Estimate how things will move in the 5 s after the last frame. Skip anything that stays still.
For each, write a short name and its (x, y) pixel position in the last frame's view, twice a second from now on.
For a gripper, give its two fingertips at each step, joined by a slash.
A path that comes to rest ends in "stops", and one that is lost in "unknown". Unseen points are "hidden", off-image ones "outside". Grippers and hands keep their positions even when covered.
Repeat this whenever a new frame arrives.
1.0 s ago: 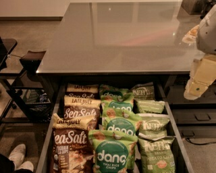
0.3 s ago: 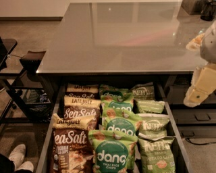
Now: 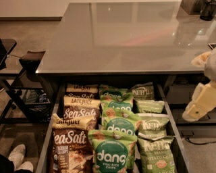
robot gripper: (192, 63)/(185, 118) (196, 84)/(187, 141) (195, 97)/(189, 155) (201, 115)/(192, 164) (207, 133)/(195, 172) (206, 133)/(194, 172) (205, 135)/(192, 172) (198, 137)/(183, 172) (182, 138)/(164, 172) (180, 138)/(162, 172) (180, 138)/(160, 172)

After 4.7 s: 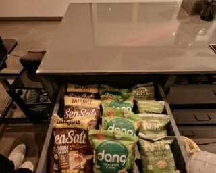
green Kettle jalapeño chip bag: (158, 158) (158, 158) (157, 158) (157, 156) (156, 156) (154, 156) (153, 158) (153, 160) (154, 159) (157, 155) (163, 142)
robot gripper: (180, 138)/(161, 172) (180, 139)/(160, 172) (177, 136)/(154, 172) (172, 132)/(146, 172) (168, 132)/(143, 169) (163, 135)/(143, 163) (159, 141)/(145, 159) (156, 144)/(145, 158) (157, 144)/(146, 157) (161, 138)/(150, 152) (167, 122)/(158, 136)

